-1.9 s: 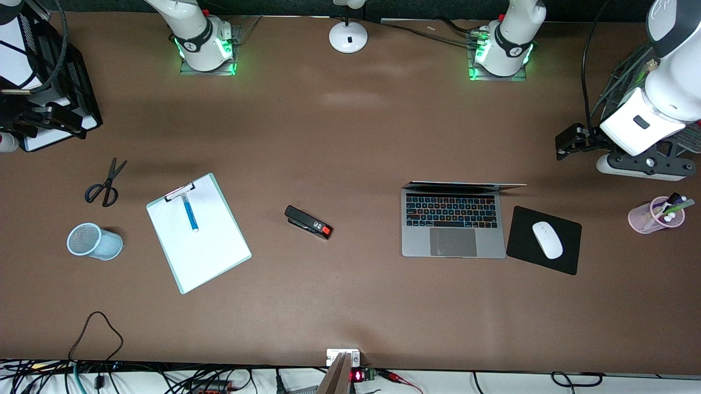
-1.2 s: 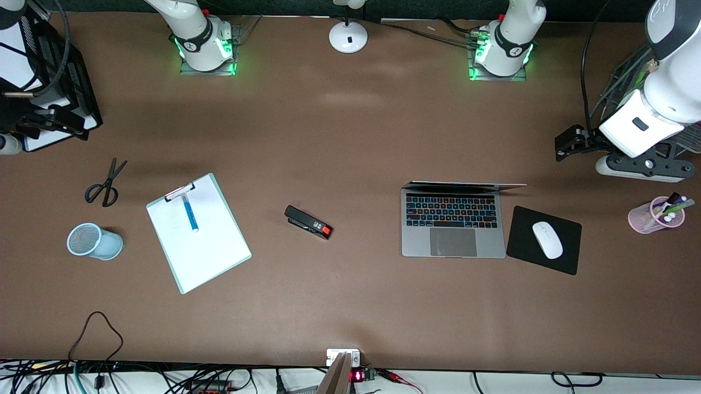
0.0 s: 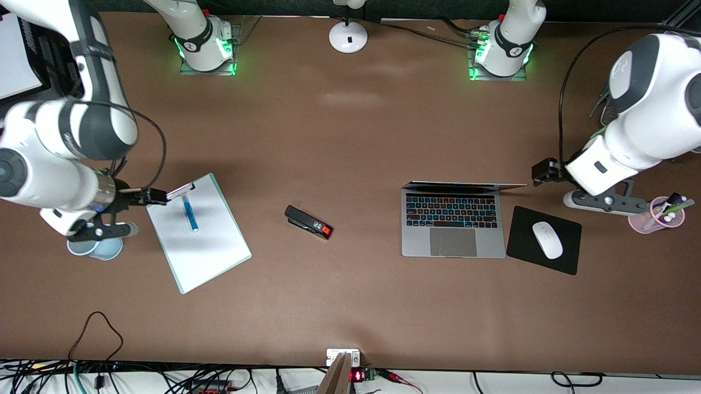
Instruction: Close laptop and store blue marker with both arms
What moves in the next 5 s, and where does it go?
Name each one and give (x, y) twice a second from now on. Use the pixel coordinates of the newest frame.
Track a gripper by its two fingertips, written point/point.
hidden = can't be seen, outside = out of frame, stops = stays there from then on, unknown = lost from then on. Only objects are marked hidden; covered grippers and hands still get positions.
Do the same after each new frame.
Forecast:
blue marker: (189, 212) (189, 212) (189, 212) (189, 212) (189, 212) (189, 212) (189, 212) (189, 212) (188, 213) (164, 218) (140, 224)
robot's left gripper: (535, 183)/(575, 189) (505, 173)/(543, 177) (498, 167)/(534, 169) (485, 162)/(520, 161) (474, 164)/(507, 161) (463, 169)/(496, 167) (458, 179)/(490, 178) (457, 183)/(489, 182) (454, 195)/(486, 194) (450, 207)/(481, 206) (448, 216)/(479, 214)
robot's right gripper: (127, 206)/(162, 202) (147, 231)/(178, 220) (165, 240)/(194, 226) (174, 235)/(201, 222) (179, 234)/(203, 222) (183, 233)/(203, 223) (186, 232)/(200, 225) (184, 233)/(201, 226) (189, 232)/(197, 228) (189, 234)/(194, 231) (149, 242)/(156, 238)

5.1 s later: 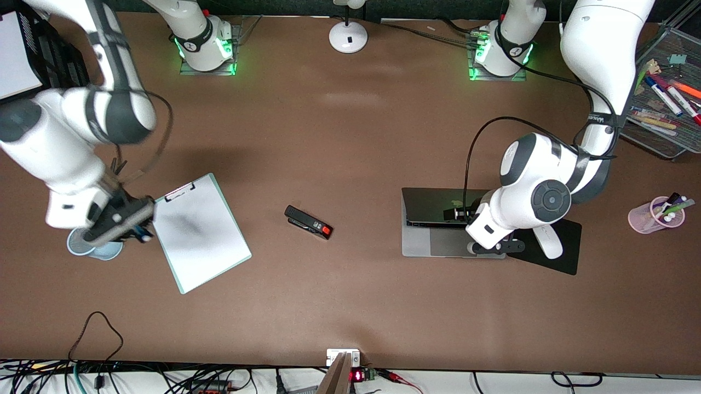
blue marker: (137, 224) (108, 221) (81, 219) (70, 220) (84, 221) (85, 227) (87, 228) (92, 229) (93, 231) stops
robot's left gripper: (447, 217)/(478, 216) (443, 225)/(473, 223) (437, 230)/(466, 229) (432, 236)/(461, 235) (430, 239)/(457, 238) (433, 243)/(461, 242) (469, 233)/(502, 231) (512, 191)/(553, 193) (550, 166)/(595, 169) (561, 158)/(607, 160) (551, 153)/(596, 156)
robot's right gripper: (141, 241)/(148, 236) (92, 237)/(98, 231) (99, 227)/(103, 221) (84, 218)/(86, 212) (95, 218)/(96, 212) (93, 225)/(94, 219) (94, 221)/(96, 215) (99, 220)/(100, 215) (98, 224)/(100, 217) (83, 233)/(92, 207) (70, 231)/(83, 196)

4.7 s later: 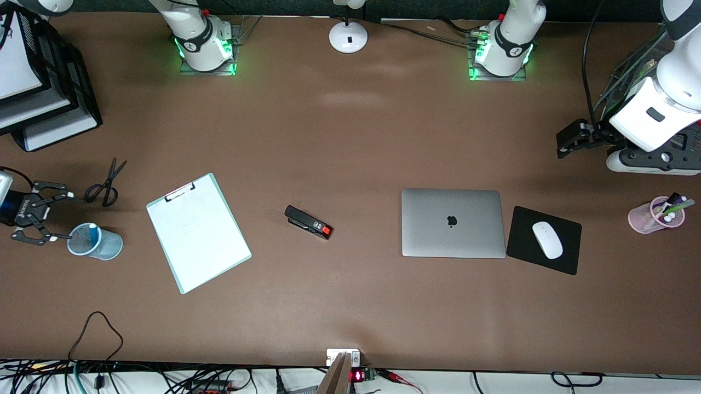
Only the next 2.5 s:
robot's left gripper: (559, 155)/(606, 158) (545, 153)/(590, 157) (558, 156)/(605, 158) (590, 162)/(635, 160) (582, 158)/(627, 158) (578, 148)/(624, 148)
robot's right gripper: (74, 236)/(86, 204) (72, 224)/(85, 189) (92, 201)/(114, 174) (104, 180)/(139, 175) (44, 150)/(87, 152) (36, 131)/(79, 134)

